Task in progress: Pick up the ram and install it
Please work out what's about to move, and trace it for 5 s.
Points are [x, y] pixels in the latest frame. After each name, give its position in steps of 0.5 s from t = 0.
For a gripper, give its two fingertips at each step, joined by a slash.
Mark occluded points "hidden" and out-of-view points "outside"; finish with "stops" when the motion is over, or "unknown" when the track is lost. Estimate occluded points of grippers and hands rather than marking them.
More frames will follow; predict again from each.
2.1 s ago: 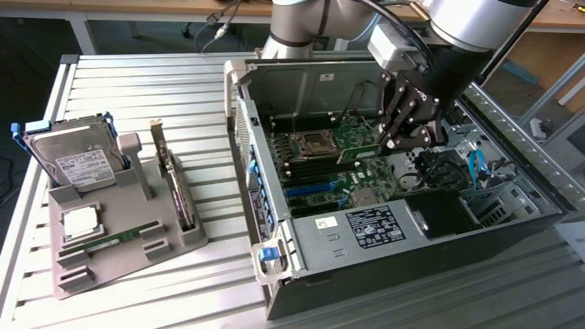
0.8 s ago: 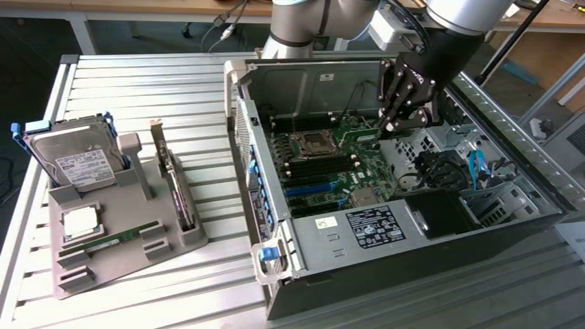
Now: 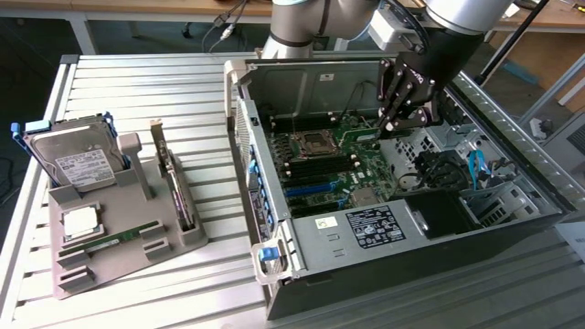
green RAM stick: [372, 134] [369, 136] [366, 138] [362, 139] [358, 142] [353, 146] [348, 150] [344, 154] [342, 156] [339, 158] [337, 160]
gripper: [384, 131]/[385, 133] [384, 131]/[385, 133] [383, 131]/[384, 133] [377, 135]/[378, 136] [370, 139]/[371, 141] [365, 144]/[366, 146] [359, 148]/[360, 150] [355, 151]/[356, 153] [353, 154]/[354, 156] [351, 155]/[351, 157] [347, 156]/[348, 158]

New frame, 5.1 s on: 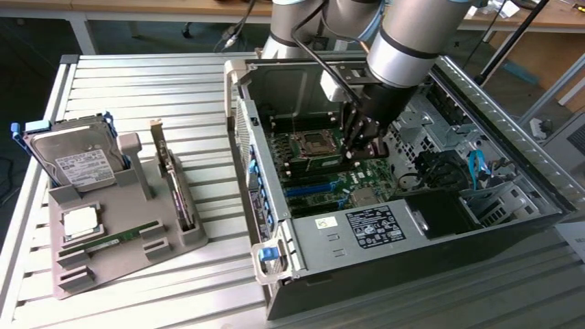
green RAM stick: [336, 160] [334, 161] [332, 161] [329, 162] [327, 163] [324, 163] stops
gripper: [347, 157]/[347, 158] [344, 159]/[345, 161] [341, 159]/[342, 161] [338, 158]/[339, 160] [336, 160]/[337, 162] [333, 162]/[334, 163] stops

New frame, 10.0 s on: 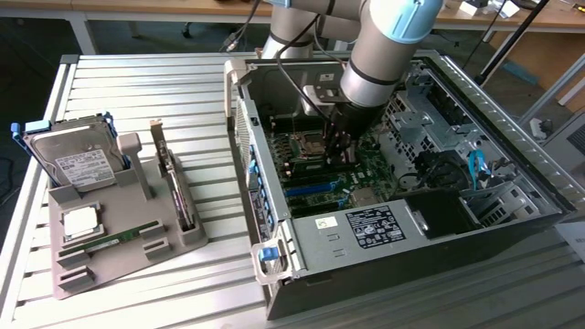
gripper: [329, 163]/[329, 164] [328, 163]/[329, 165] [328, 164]/[329, 165] [328, 164]/[329, 165] [328, 164]/[328, 166] [327, 163]/[329, 167] [327, 161]/[330, 168] [329, 156]/[331, 164] [331, 152]/[333, 159] stops

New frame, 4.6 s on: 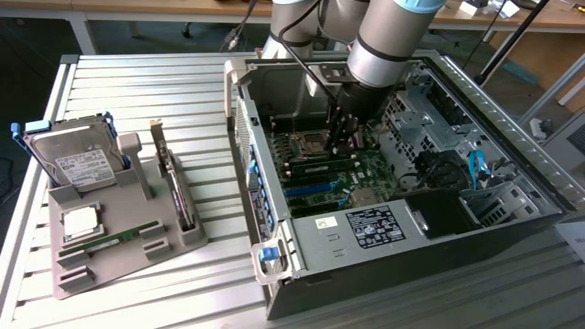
gripper: [332, 148]/[335, 155] [332, 148]/[335, 155] [333, 152]/[333, 152] [333, 152]/[333, 152] [337, 152]/[337, 152] [338, 152]/[338, 152] [338, 152]/[338, 152] [342, 151]/[342, 151] [348, 150]/[348, 150] [357, 149]/[358, 149] [358, 149]/[358, 149]

